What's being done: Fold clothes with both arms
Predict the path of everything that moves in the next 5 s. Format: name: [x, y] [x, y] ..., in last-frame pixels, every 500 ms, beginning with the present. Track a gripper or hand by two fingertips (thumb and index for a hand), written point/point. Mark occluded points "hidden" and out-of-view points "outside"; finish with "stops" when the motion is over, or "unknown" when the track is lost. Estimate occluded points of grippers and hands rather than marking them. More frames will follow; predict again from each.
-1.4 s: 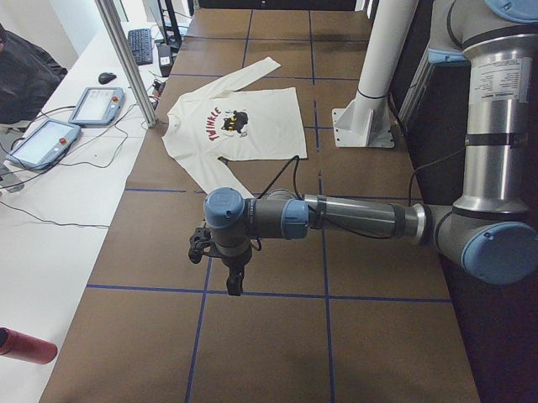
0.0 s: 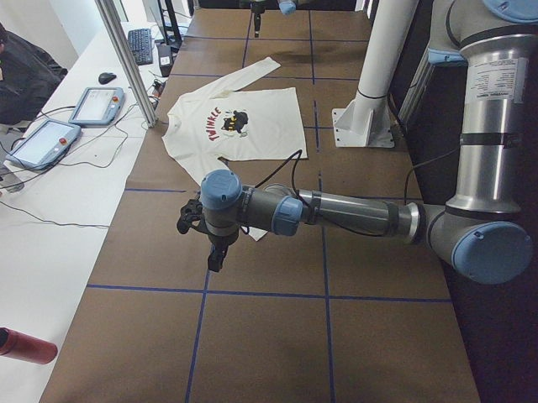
robot's right gripper: [257, 38]/[257, 32] [267, 55]/[268, 50] [271, 62]/[273, 55] [273, 66]/[275, 59] [274, 67]/[275, 60] [274, 66]/[275, 62] [274, 64]/[274, 64] [266, 62]/[266, 62] [238, 64]/[238, 64] [205, 68]/[205, 67] [199, 107]/[199, 107]

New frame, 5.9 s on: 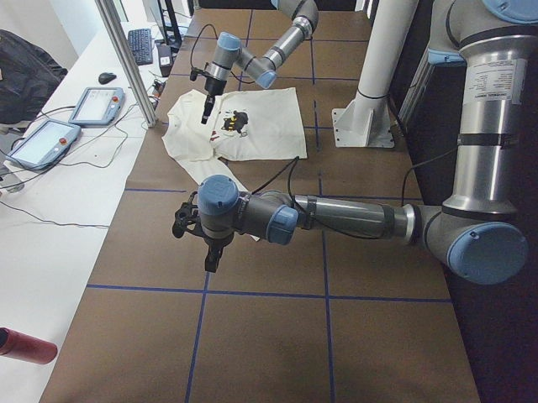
robot's left gripper: [215, 266]/[224, 237] [211, 263]/[220, 235] [220, 241]/[223, 215] [251, 221]/[245, 198] [267, 227]/[257, 207] [268, 240]/[258, 221] [273, 241]/[263, 222] [273, 240]/[263, 221] [273, 239]/[264, 222] [272, 237]/[265, 222] [269, 232]/[266, 225]
robot's right gripper: [204, 125]/[204, 122] [208, 126]/[209, 118] [219, 104]/[222, 95] [234, 73]/[235, 63] [243, 58]/[242, 48] stops

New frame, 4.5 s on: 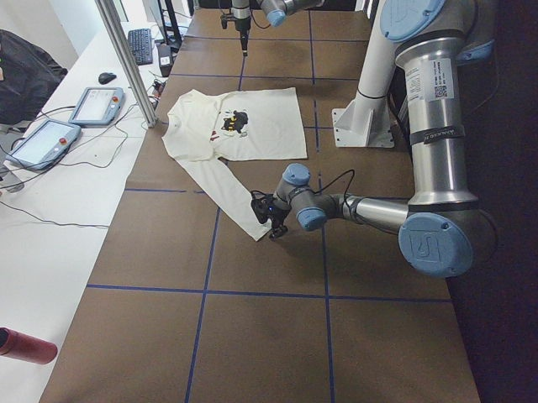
cream long-sleeve shirt: [230, 135] [230, 135] [230, 135] [231, 134] [231, 133] [231, 131] [231, 124] stops
robot's left gripper: [272, 237]/[265, 222] [269, 232]/[266, 225] [268, 227]/[267, 227] [267, 209]/[267, 208] [248, 173]/[248, 173] [227, 125]/[227, 125] [211, 71]/[211, 70] [211, 72]/[211, 71] [216, 84]/[216, 83] [220, 86]/[218, 70] [228, 102]/[226, 85]
robot's right gripper: [246, 57]/[245, 48] [246, 57]/[246, 48] [246, 57]/[246, 48] [248, 56]/[248, 47] [260, 51]/[259, 41] [267, 47]/[266, 37] [268, 46]/[268, 37] [267, 46]/[267, 37] [267, 47]/[267, 38] [265, 48]/[265, 39] [266, 63]/[268, 54]

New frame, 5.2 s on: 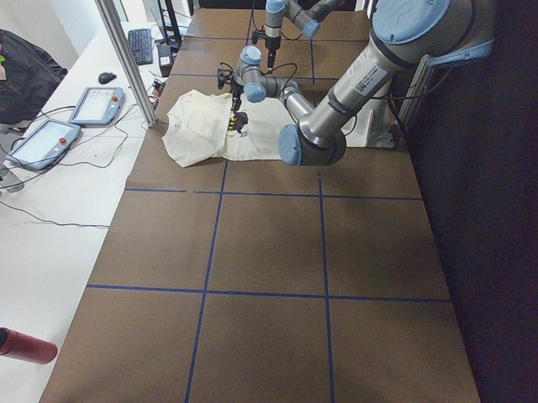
robot's left gripper: [232, 110]/[231, 94] [245, 118]/[246, 101] [247, 115]/[249, 99] [247, 114]/[249, 97] [248, 112]/[249, 96] [248, 112]/[249, 95] [248, 113]/[250, 96] [248, 113]/[250, 96] [248, 115]/[250, 98] [257, 126]/[257, 110] [295, 140]/[290, 126]
robot's right gripper: [270, 73]/[272, 65] [285, 89]/[287, 81] [291, 96]/[293, 87] [291, 96]/[294, 88] [292, 95]/[293, 90] [294, 91]/[295, 88] [293, 91]/[294, 88] [292, 91]/[292, 89] [292, 90]/[292, 90] stops

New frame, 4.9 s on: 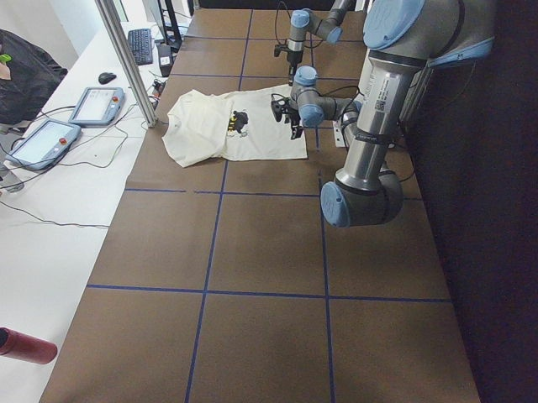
cream long-sleeve shirt: [233, 126] [233, 126] [233, 125] [233, 125] [233, 125] [233, 125] [235, 124] [238, 123] [252, 119] [260, 116] [255, 118]
robot's left gripper: [291, 138]/[285, 123] [306, 153]/[299, 139] [305, 158]/[299, 146] [304, 159]/[299, 148] [304, 161]/[300, 153] [303, 158]/[301, 155] [302, 154]/[302, 154] [305, 149]/[305, 149] [315, 132]/[315, 132] [328, 125]/[328, 124] [319, 119]/[319, 119]
robot's right gripper: [291, 86]/[291, 86] [289, 85]/[289, 85] [289, 85]/[289, 84] [288, 84]/[288, 84] [288, 84]/[288, 84] [287, 84]/[288, 83] [288, 82]/[288, 82] [293, 77]/[293, 77] [310, 69]/[310, 69] [319, 65]/[320, 65] [295, 66]/[295, 66]

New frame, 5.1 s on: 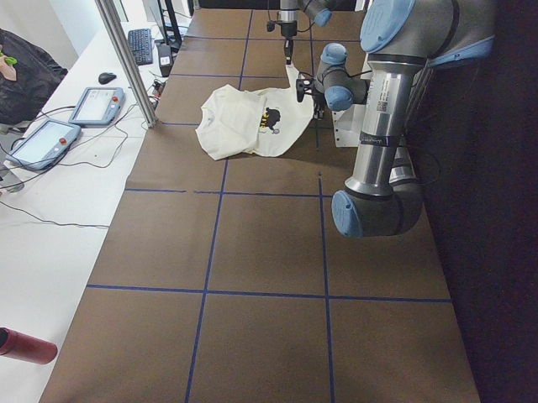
cream long-sleeve shirt: [255, 118] [245, 119] [238, 121] [234, 123] stops
human hand: [9, 65]/[3, 59] [12, 65]/[5, 58] [13, 65]/[6, 58] [13, 65]/[5, 58] outside outside outside outside outside outside [24, 65]/[19, 58]
robot's left gripper: [316, 119]/[316, 118] [281, 117]/[281, 117] [253, 122]/[253, 121] [224, 135]/[224, 135] [210, 152]/[210, 152] [207, 153]/[207, 153] [206, 150]/[206, 150] [206, 151]/[206, 141] [211, 146]/[210, 128] [214, 140]/[213, 122] [214, 140]/[214, 122]
robot's right gripper: [291, 66]/[291, 66] [260, 61]/[260, 61] [235, 64]/[235, 63] [219, 68]/[219, 68] [217, 74]/[217, 73] [214, 77]/[214, 77] [214, 81]/[214, 80] [214, 82]/[218, 78] [236, 86]/[241, 80] [254, 90]/[258, 83] [259, 93]/[261, 89]

